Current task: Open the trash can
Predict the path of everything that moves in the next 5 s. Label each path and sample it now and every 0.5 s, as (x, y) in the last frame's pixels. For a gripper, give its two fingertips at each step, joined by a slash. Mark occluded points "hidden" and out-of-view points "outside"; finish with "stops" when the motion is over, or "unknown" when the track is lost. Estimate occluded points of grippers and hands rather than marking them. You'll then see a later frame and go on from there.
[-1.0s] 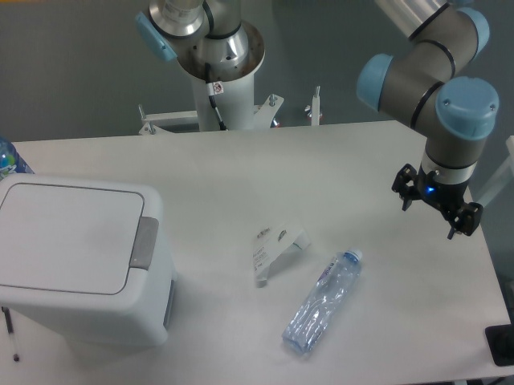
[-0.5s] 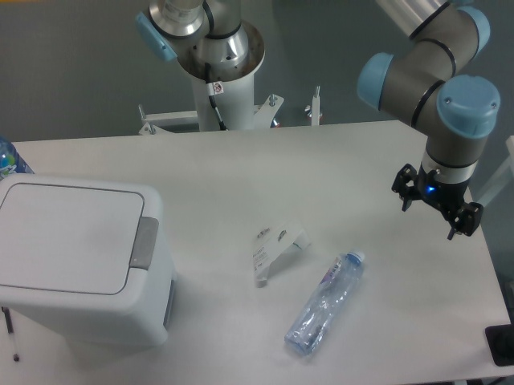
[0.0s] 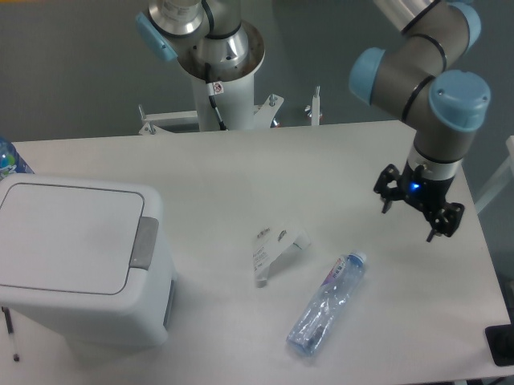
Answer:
white trash can lid: (67, 237) (67, 237) (67, 237) (67, 237) (67, 237) (67, 237) (67, 237) (67, 237) (67, 237) (46, 223) (8, 200)
gripper: (431, 236)/(390, 210) (387, 250)/(340, 233) (351, 270)/(304, 258) (318, 276)/(269, 265) (286, 270)/(233, 258) (251, 278)/(196, 264) (218, 266)/(160, 247) (210, 266)/(153, 247) (210, 266)/(153, 247) (210, 269)/(155, 250) (211, 270)/(155, 251)

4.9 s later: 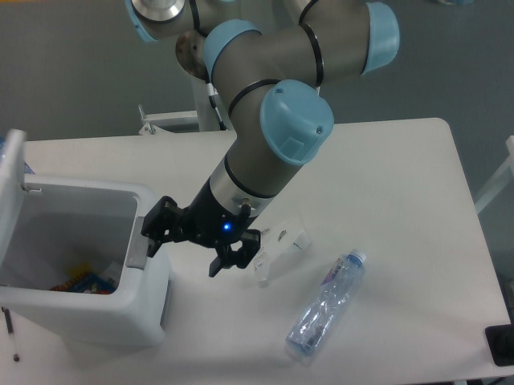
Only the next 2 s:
white trash can lid: (8, 197) (7, 210) (6, 215) stops
gripper: (211, 269)/(155, 251) (221, 270)/(165, 252) (333, 272)/(276, 257) (392, 270)/(338, 253) (424, 257)/(375, 234)

